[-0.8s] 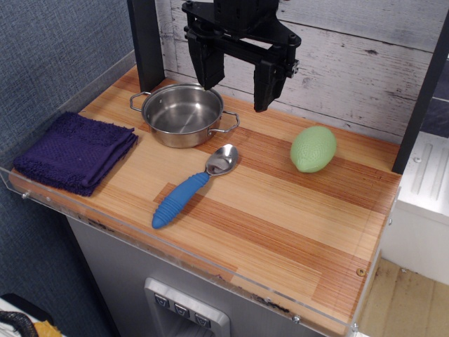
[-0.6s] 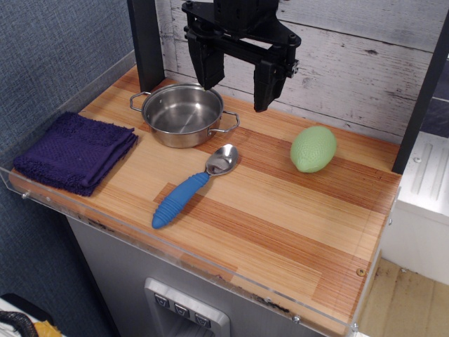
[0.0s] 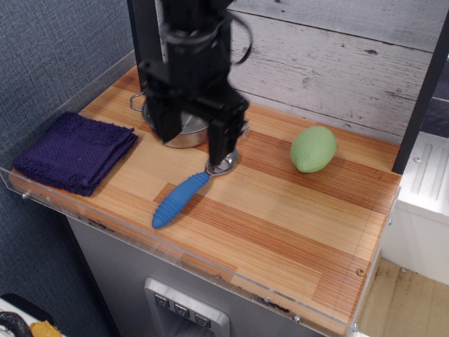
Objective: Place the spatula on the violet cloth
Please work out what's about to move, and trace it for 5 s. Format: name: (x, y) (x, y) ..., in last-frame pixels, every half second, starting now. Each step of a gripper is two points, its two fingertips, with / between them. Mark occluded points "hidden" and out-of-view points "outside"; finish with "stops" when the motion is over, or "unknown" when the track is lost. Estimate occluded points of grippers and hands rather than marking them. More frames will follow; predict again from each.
spoon with blue handle: (194, 187) (194, 187) (194, 187) (194, 187) (194, 187) (193, 190) (140, 148) (86, 127) (73, 132) (90, 145) (89, 146)
black robot gripper: (167, 141)/(216, 164) (146, 175)/(193, 199) (152, 191)/(197, 213) (150, 198)/(193, 219) (159, 207)/(189, 222) (160, 207)/(184, 220) (106, 165)/(131, 178) (53, 144)/(79, 156) (41, 148)/(66, 158) (57, 160)/(82, 170) (53, 163)/(83, 173)

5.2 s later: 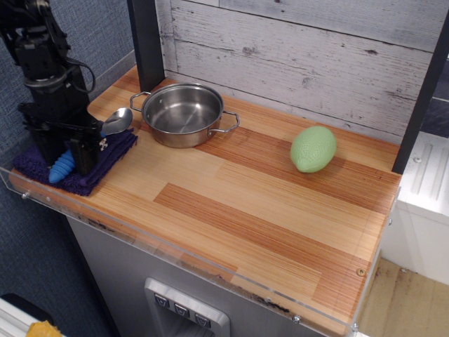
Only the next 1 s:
black robot gripper: (52, 164)/(83, 175) (58, 132)/(110, 141) (114, 126)/(165, 145)

